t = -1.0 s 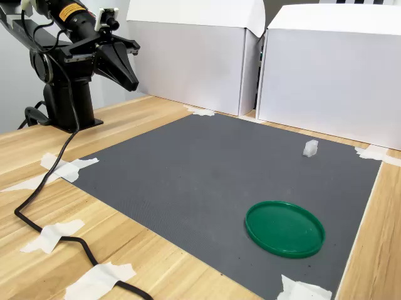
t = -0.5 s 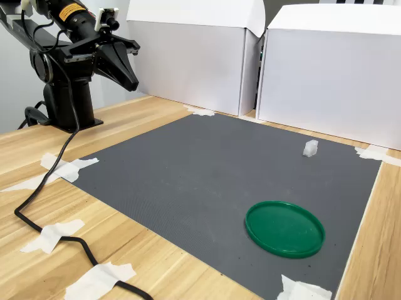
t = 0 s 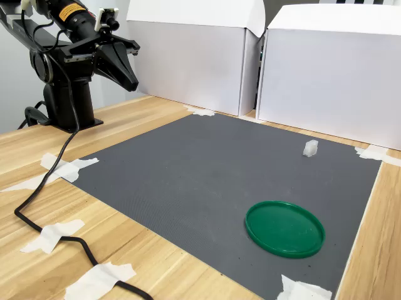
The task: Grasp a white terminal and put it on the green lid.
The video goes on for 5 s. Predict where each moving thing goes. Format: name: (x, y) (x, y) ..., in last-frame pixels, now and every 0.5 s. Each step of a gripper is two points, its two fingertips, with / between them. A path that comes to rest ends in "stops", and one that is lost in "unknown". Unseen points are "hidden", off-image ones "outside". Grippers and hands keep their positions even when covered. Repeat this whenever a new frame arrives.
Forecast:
gripper: (134, 89)/(134, 89) (140, 77)/(140, 77) (171, 48)/(171, 48) (204, 30)/(204, 30) (233, 29)/(234, 29) (244, 61)/(271, 61) (278, 76)/(315, 76) (285, 106)/(318, 110) (306, 119)/(341, 125) (293, 136)/(325, 148) (296, 143)/(313, 150)

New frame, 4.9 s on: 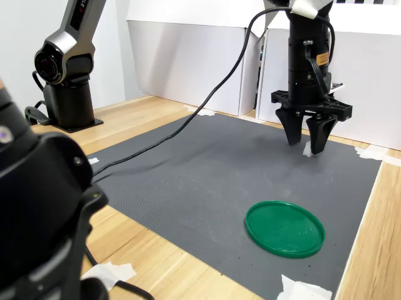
white terminal connector: (310, 148) (305, 140) (300, 113) (291, 111) (282, 165) (277, 204) (271, 213) stops
gripper: (293, 142)/(318, 152) (302, 146)/(306, 148) (300, 110)/(304, 111) (288, 109)/(291, 111) (284, 168)/(286, 171) (272, 203)/(274, 207) (270, 204)/(274, 214) (284, 184)/(294, 202) (307, 76)/(308, 77) (252, 28)/(252, 28) (198, 28)/(198, 28)

